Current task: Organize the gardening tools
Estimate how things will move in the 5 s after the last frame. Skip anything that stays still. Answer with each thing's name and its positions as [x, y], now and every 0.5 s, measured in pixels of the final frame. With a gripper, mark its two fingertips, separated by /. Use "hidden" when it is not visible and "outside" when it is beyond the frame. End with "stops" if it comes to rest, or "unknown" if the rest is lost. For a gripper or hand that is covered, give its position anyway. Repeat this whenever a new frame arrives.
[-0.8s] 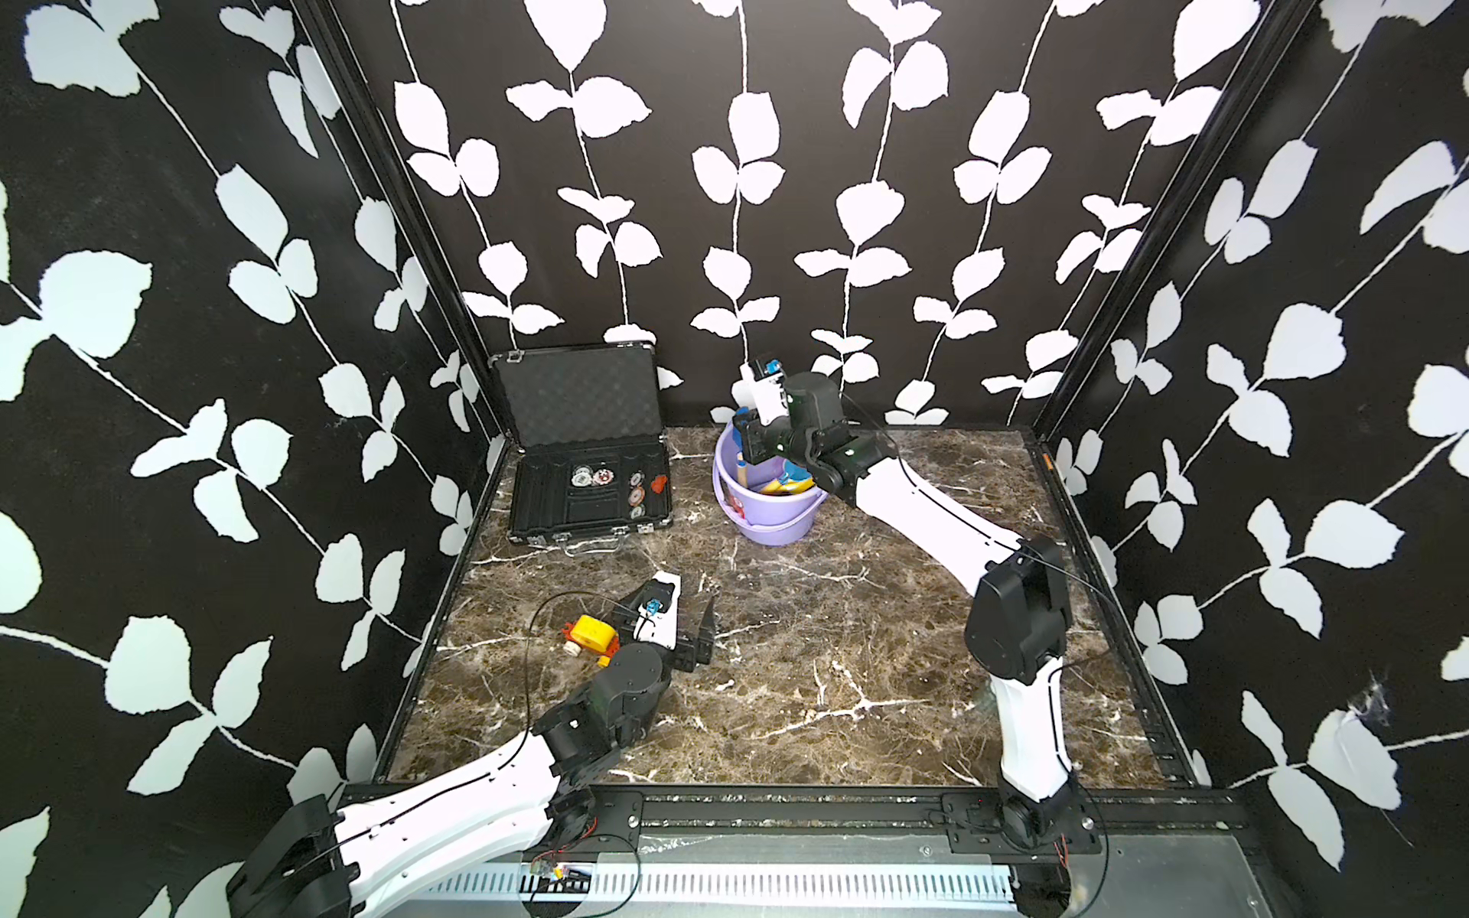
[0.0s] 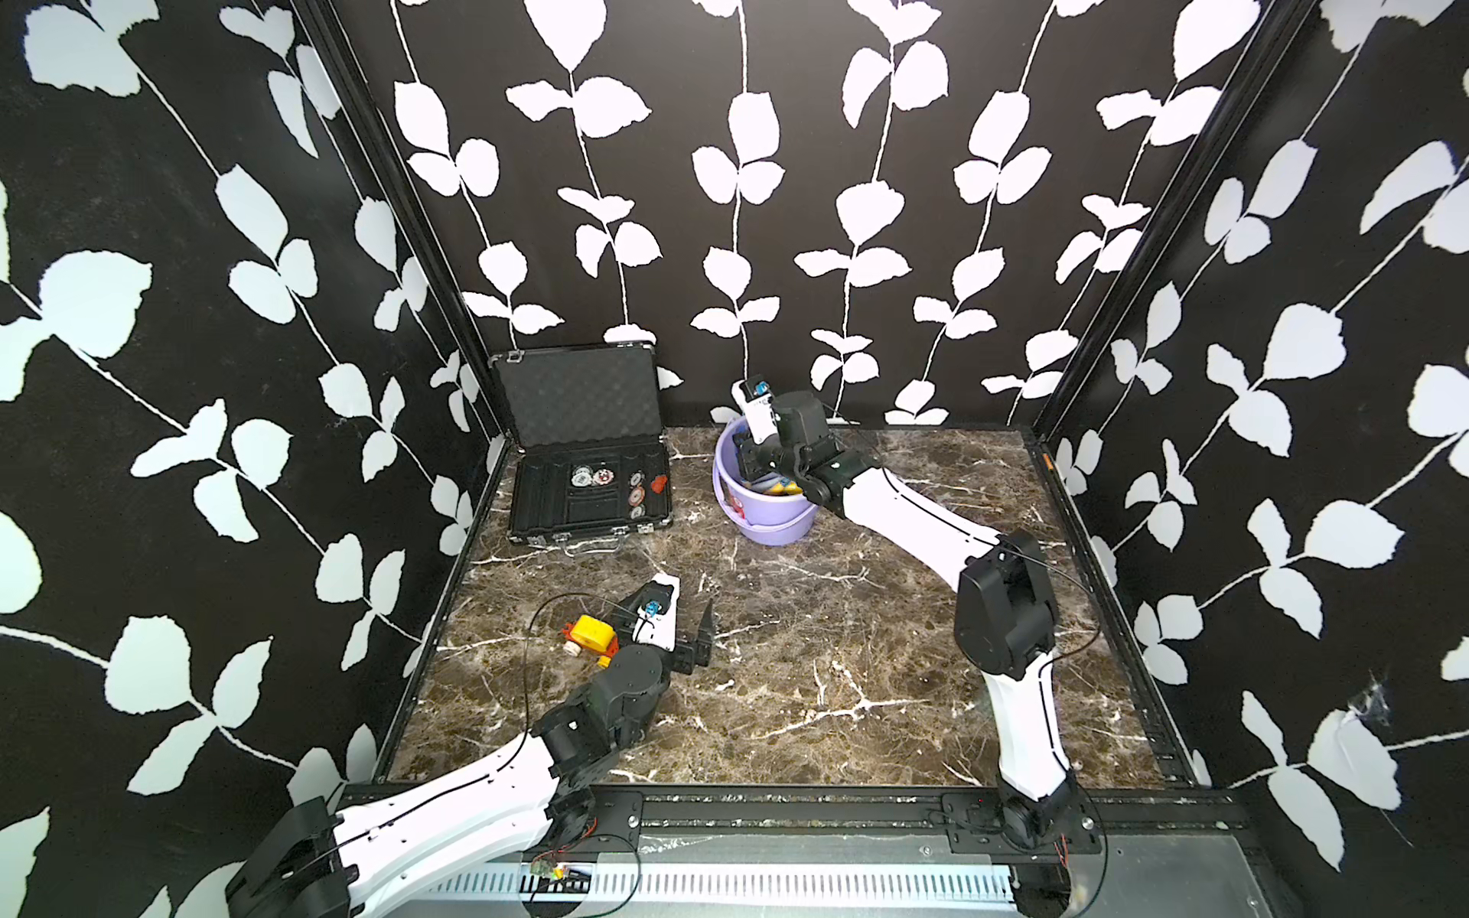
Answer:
robot's left gripper: [652, 587]/[709, 601] [652, 588]/[709, 601] [657, 592]/[712, 607] [648, 592]/[704, 602] [634, 590]/[694, 596] [610, 585]/[671, 583] [580, 560]/[638, 550] [568, 541]/[624, 528] [558, 529]/[615, 524] [552, 546]/[608, 542] [574, 552]/[626, 555]
robot's right gripper: [735, 438]/[736, 438] [730, 442]/[730, 441] [740, 447]/[741, 447] [747, 469]/[771, 463] [773, 431]/[815, 421] [863, 508]/[922, 497] [954, 544]/[1021, 544] [974, 566]/[1037, 569] [966, 564]/[1025, 566] [958, 554]/[1014, 552] [939, 558]/[990, 555]

